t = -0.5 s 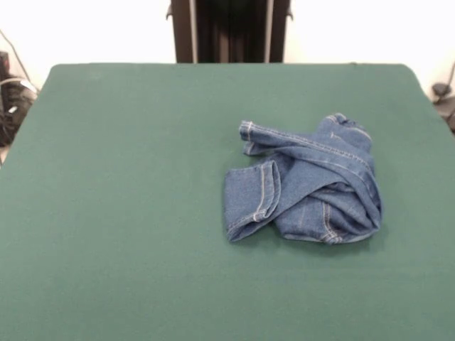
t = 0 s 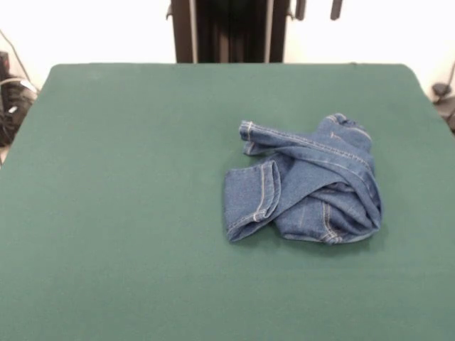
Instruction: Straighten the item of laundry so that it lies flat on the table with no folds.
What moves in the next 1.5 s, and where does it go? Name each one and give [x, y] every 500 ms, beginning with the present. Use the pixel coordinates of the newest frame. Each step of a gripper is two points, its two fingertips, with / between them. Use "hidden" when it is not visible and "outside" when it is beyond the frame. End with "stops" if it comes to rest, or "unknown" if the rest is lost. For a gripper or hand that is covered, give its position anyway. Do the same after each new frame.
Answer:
gripper: [330, 24]/[305, 25] [309, 43]/[285, 43] [306, 51]/[283, 51] [304, 58]/[281, 59]

